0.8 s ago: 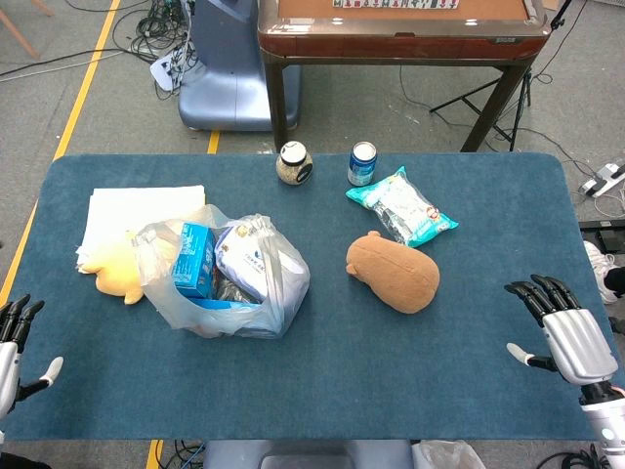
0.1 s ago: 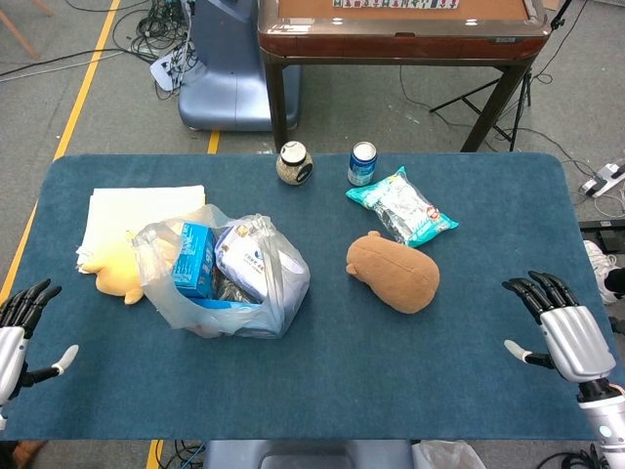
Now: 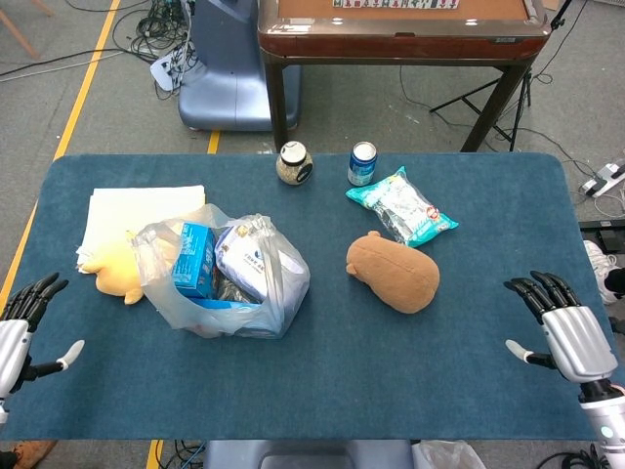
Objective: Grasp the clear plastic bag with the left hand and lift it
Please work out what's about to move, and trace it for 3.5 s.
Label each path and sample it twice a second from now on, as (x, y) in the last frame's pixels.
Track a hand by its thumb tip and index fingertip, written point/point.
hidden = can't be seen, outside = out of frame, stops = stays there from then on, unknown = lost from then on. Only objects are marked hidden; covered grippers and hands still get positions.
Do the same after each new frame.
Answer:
clear plastic bag of groceries: (224, 275) (223, 275) (225, 275) (235, 274) (241, 275) (244, 276) (252, 277) (259, 276)
left robot hand: (82, 341)/(67, 281) (125, 336)/(123, 265) (166, 330)/(176, 250) (201, 322)/(219, 243) (235, 311)/(252, 238) (267, 314)/(295, 247) (293, 297)/(326, 243) (279, 264)/(308, 230)
right robot hand: (507, 342)/(504, 283) (511, 344)/(509, 285) (514, 345)/(514, 287) (518, 347)/(518, 288) (523, 348)/(523, 289) (527, 349)/(529, 290) (531, 350)/(534, 291) (531, 350)/(535, 290)

